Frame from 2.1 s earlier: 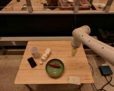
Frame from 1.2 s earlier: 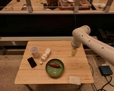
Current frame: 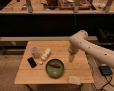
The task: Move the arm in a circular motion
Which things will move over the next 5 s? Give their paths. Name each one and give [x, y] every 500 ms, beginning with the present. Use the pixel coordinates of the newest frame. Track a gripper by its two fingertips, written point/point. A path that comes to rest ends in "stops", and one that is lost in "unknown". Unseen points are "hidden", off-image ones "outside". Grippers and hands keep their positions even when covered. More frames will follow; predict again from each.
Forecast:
robot's right gripper: [69, 61]/[68, 48] [64, 61]/[63, 48] [59, 53]/[57, 42] [61, 53]/[60, 42] [65, 53]/[65, 42] [67, 50]/[67, 44] [79, 49]/[79, 47] [84, 53]/[85, 51] [77, 60]/[77, 57] [64, 63]/[64, 60] [52, 61]/[52, 58]

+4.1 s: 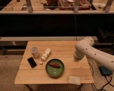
robot's right gripper: [74, 61]/[74, 58] [61, 64]/[61, 61] [51, 59]/[50, 56] [49, 48]/[48, 46] [56, 46]/[55, 43] [67, 49]/[66, 44] [76, 52]/[75, 46] [79, 60]/[78, 53] [71, 64]/[69, 56] [61, 60]/[58, 52] [58, 52]/[55, 46]

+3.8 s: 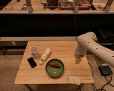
robot's right gripper: [76, 63]/[74, 55] [65, 62]/[63, 54] [58, 55]/[55, 49] [61, 49]/[59, 43] [66, 51]/[64, 45] [75, 54]/[73, 47] [81, 58]/[79, 51] [73, 63]/[71, 55] [64, 60]/[61, 52] [58, 54]/[56, 47] [62, 49]/[60, 43]

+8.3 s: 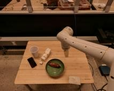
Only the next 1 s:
robot's right gripper: [66, 56]/[65, 46] [66, 56]/[65, 46] [63, 56]/[62, 45]

